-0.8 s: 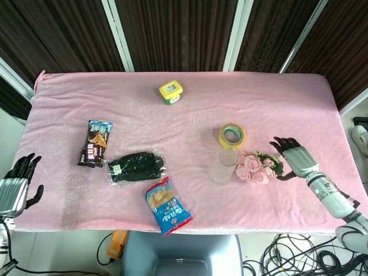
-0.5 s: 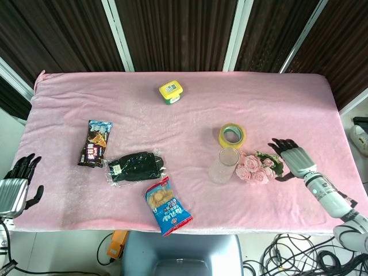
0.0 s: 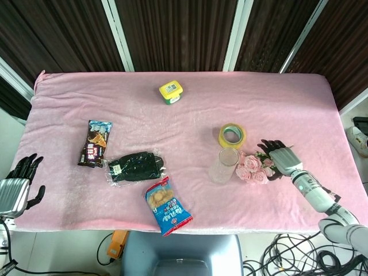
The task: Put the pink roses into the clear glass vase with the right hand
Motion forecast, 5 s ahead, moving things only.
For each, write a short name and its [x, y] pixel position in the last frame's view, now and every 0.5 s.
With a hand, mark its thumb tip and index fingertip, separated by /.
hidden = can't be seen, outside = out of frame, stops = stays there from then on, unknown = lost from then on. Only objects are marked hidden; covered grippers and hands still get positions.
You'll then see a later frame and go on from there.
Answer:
pink rose bouquet: [260, 167] [265, 168] [275, 152] [277, 147] [262, 148] [246, 150] [248, 143] [244, 141] [242, 143] stops
right robot hand: [268, 178]/[258, 144] [269, 171]/[264, 154] [278, 158]/[275, 133] [272, 154]/[260, 125] [253, 158]/[234, 132] [240, 160]/[221, 139] [240, 156]/[228, 138] [238, 156]/[231, 138] [240, 160]/[236, 138] [244, 170]/[246, 138] [255, 182]/[258, 139]

